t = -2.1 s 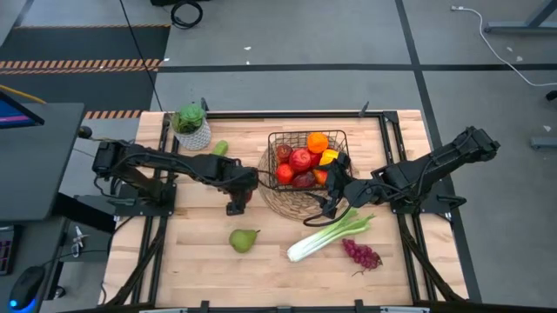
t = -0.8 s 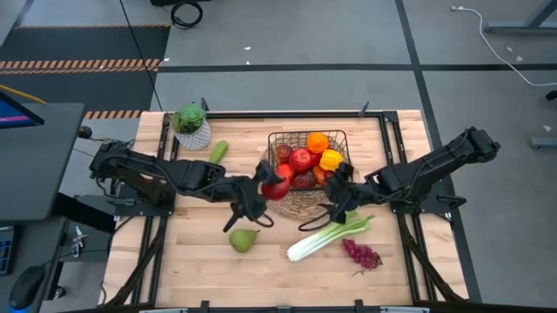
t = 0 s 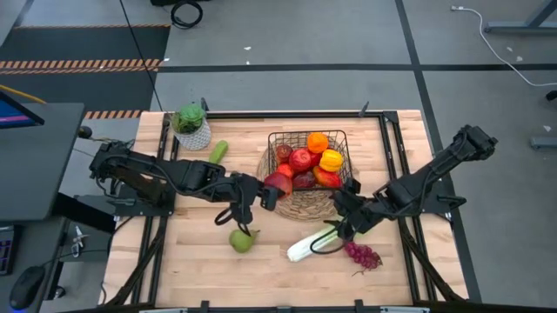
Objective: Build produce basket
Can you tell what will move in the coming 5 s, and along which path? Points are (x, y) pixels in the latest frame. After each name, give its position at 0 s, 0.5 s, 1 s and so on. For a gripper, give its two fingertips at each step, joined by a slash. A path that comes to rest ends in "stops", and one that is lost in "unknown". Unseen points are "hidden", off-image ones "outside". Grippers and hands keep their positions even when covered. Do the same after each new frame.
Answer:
dark red pomegranate: (278, 186) (278, 186) (278, 188) (278, 193) (285, 186) (293, 175) stops
robot's left gripper: (284, 192)/(267, 185) (283, 196)/(268, 182) (286, 188)/(268, 189) (283, 183)/(270, 205) (285, 179)/(273, 204) (293, 161)/(291, 176) (295, 153)/(298, 171) (284, 157)/(290, 174) (285, 161)/(288, 180) (291, 166)/(293, 185) (290, 161)/(293, 182)

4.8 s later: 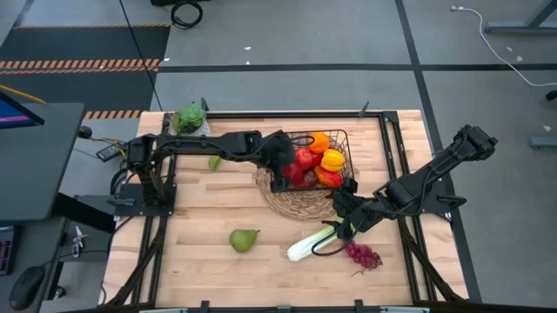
robot's left gripper: (289, 161)/(293, 182) (289, 161)/(294, 182) (289, 161)/(294, 181) (289, 162)/(298, 180) (295, 162)/(301, 182) (296, 160)/(302, 182) (290, 161)/(295, 185) (283, 155)/(289, 178) (263, 187)/(263, 212) (253, 220)/(257, 245) (247, 233)/(250, 258)
robot's right gripper: (322, 222)/(326, 198) (322, 220)/(326, 197) (324, 229)/(325, 206) (318, 234)/(318, 210) (311, 236)/(311, 212) (310, 236)/(309, 212) stops

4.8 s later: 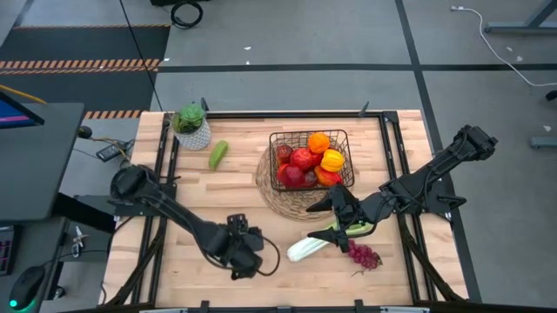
green pear: hidden hidden hidden hidden (243, 223) (254, 218) (278, 220) (282, 208) (281, 192) (287, 169) (290, 158)
robot's left gripper: (248, 232)/(251, 257) (246, 229)/(250, 253) (241, 229)/(244, 251) (240, 224)/(244, 245) (243, 213)/(247, 236) (258, 208)/(257, 229) (286, 210)/(275, 224) (292, 204)/(279, 215) (284, 180)/(277, 202) (296, 160)/(292, 183) (294, 153)/(300, 158)
robot's right gripper: (308, 235)/(306, 211) (308, 236)/(306, 211) (308, 236)/(306, 210) (311, 236)/(308, 210) (336, 199)/(337, 175) (357, 178)/(358, 157) stops

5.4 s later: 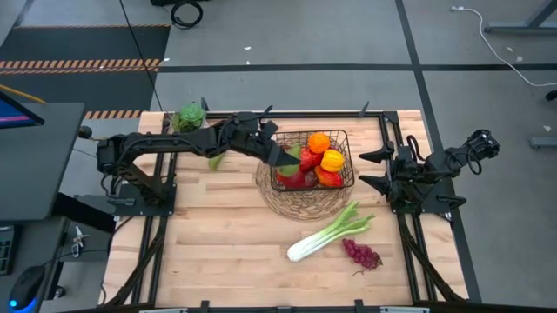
green pear: (289, 162) (290, 162) (291, 150) (291, 141) (289, 144) (286, 147) (283, 151) stops
robot's left gripper: (294, 158)/(299, 161) (294, 157)/(299, 163) (300, 147)/(307, 157) (295, 134)/(301, 151) (295, 133)/(300, 152) (291, 138)/(296, 157) (288, 130)/(295, 151) (250, 136)/(257, 155) (221, 142)/(234, 157) (216, 139)/(230, 153) (219, 151)/(230, 167)

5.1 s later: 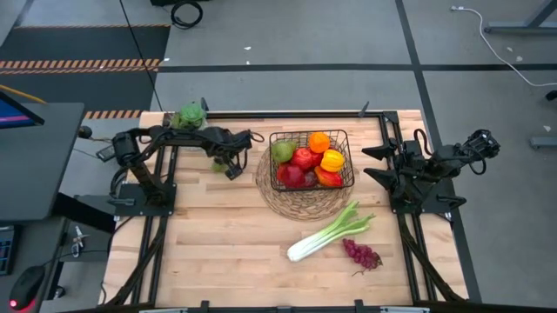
small green cucumber: (224, 162) (233, 170) (232, 171) (227, 171) (243, 163) (262, 184) (271, 197) (276, 194) (289, 182) (303, 169) (303, 143)
robot's left gripper: (220, 155)/(232, 171) (229, 165)/(236, 183) (231, 167)/(236, 180) (225, 171)/(228, 178) (237, 158)/(240, 166) (268, 176)/(265, 187) (279, 194)/(270, 196) (283, 194)/(274, 196) (291, 193)/(283, 202) (309, 171)/(307, 183) (302, 144)/(306, 152)

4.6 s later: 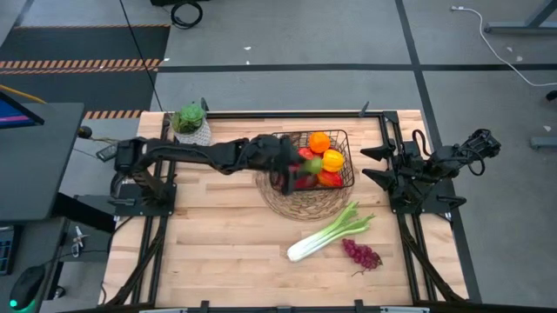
small green cucumber: (305, 167) (303, 137) (309, 136) (304, 139) (301, 142) stops
robot's left gripper: (309, 161)/(311, 172) (302, 137)/(306, 146) (308, 132)/(310, 142) (303, 134)/(304, 144) (302, 136)/(303, 148) (301, 132)/(302, 153) (294, 156)/(290, 179) (276, 170)/(274, 194) (256, 175)/(254, 198) (236, 180)/(234, 203) (224, 180)/(222, 203)
robot's right gripper: (362, 171)/(360, 152) (362, 170)/(360, 151) (363, 169)/(360, 151) (363, 174)/(359, 154) (364, 177)/(358, 157) (364, 177)/(358, 157) (362, 178)/(359, 154) (338, 195)/(337, 169) (313, 218)/(313, 193) (310, 234)/(307, 211) (307, 255)/(300, 233)

